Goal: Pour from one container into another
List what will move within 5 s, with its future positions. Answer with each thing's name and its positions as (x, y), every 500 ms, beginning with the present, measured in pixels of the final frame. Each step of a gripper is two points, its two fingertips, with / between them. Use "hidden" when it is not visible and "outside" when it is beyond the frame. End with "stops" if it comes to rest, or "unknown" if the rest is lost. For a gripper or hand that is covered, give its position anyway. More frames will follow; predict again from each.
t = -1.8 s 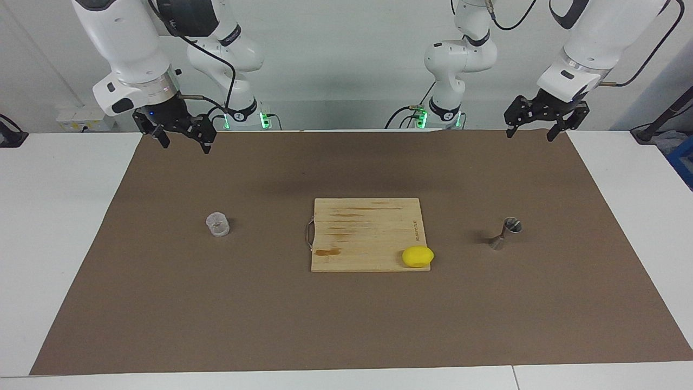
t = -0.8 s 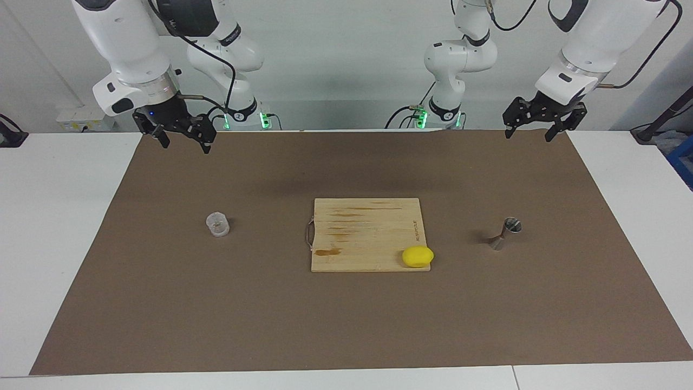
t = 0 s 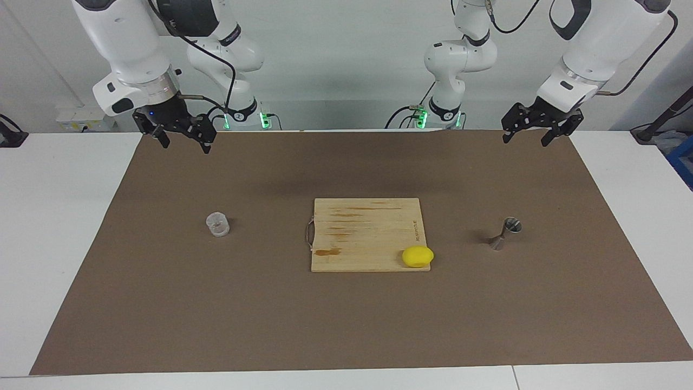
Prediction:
robot's left gripper: (507, 141)/(541, 144) (491, 162)/(516, 163) (497, 173)/(510, 166) (504, 187)/(504, 169) (518, 202)/(509, 180) (540, 226)/(522, 202) (536, 236)/(518, 210) (524, 235)/(509, 209) (519, 236)/(504, 211) stops

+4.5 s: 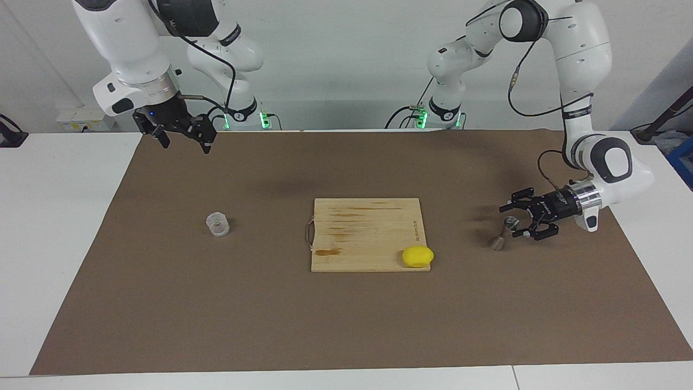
metal jigger: (506, 233) (505, 233) (505, 233) (503, 232) (498, 230) (480, 222) (439, 208) (404, 212) (358, 221) (346, 228) (343, 229)
robot's left gripper: (515, 235)/(502, 212) (516, 236)/(503, 215) (513, 235)/(502, 219) (512, 234)/(503, 221) (509, 229)/(500, 215) (483, 220)/(478, 205) (441, 207)/(436, 192) (387, 218)/(382, 203) (359, 226)/(350, 212) (349, 232)/(340, 219) (343, 234)/(334, 220)
robot's right gripper: (168, 145)/(206, 150) (168, 145)/(206, 150) (168, 145)/(206, 150) (168, 145)/(206, 150) (168, 145)/(206, 150) (168, 145)/(206, 150) (170, 146)/(204, 151) (181, 150)/(207, 165) (183, 168)/(192, 191) (189, 193)/(190, 219) (198, 202)/(196, 228)

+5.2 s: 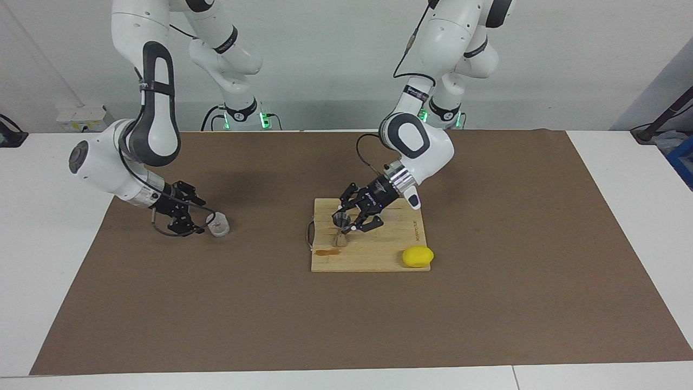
small clear cup: (218, 224) (218, 224) (218, 224) (218, 224) (218, 224) (218, 221) (238, 217) (273, 215) (297, 219) (327, 219) (324, 220)
robot's left gripper: (343, 234)/(334, 221) (343, 235)/(334, 222) (346, 237)/(332, 217) (336, 227)/(321, 202) (351, 201)/(332, 176) (396, 179)/(389, 160) (419, 151)/(434, 144) (474, 165)/(507, 165) (498, 150)/(533, 147) (502, 150)/(537, 147) (506, 145)/(541, 142)
robot's right gripper: (203, 205)/(202, 231) (209, 216)/(206, 241) (216, 218)/(213, 242) (219, 216)/(216, 240) (225, 217)/(223, 238) (224, 221)/(223, 234) (243, 216)/(241, 230) (277, 216)/(275, 231) (303, 222)/(302, 238) (322, 220)/(323, 236) (322, 220)/(326, 234)

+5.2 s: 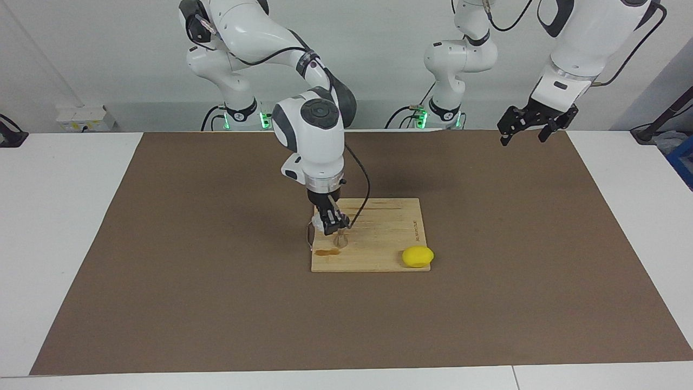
small clear cup: (323, 221) (320, 221) (318, 222) (318, 222) (321, 223) (321, 223) (320, 223) (318, 222) (314, 223) (292, 224) (258, 224)
robot's right gripper: (322, 219)/(327, 233) (317, 220)/(324, 233) (315, 222)/(323, 235) (314, 224)/(323, 237) (316, 226)/(325, 239) (316, 227)/(325, 239) (319, 225)/(328, 237) (316, 223)/(323, 237) (315, 224)/(319, 238) (296, 228)/(298, 244) (259, 224)/(258, 239)

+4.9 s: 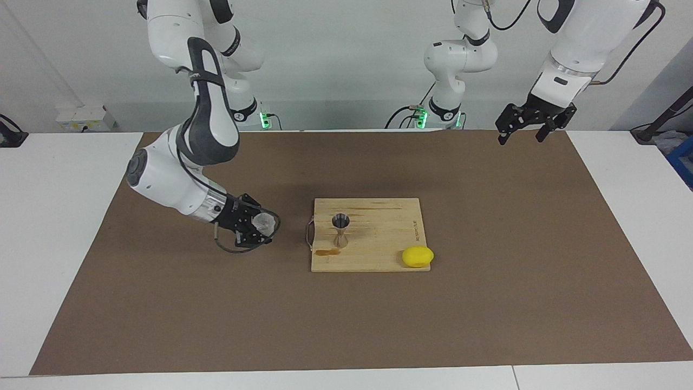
small clear cup: (263, 224) (243, 223) (224, 226) stops
robot's right gripper: (269, 225)/(270, 241) (237, 222)/(235, 237) (231, 224)/(229, 238) (230, 222)/(227, 243) (224, 215)/(220, 240) (203, 197)/(212, 215) (193, 184)/(222, 191) (179, 168)/(214, 174) (175, 155)/(209, 162) (171, 147)/(207, 154) (176, 142)/(212, 148)

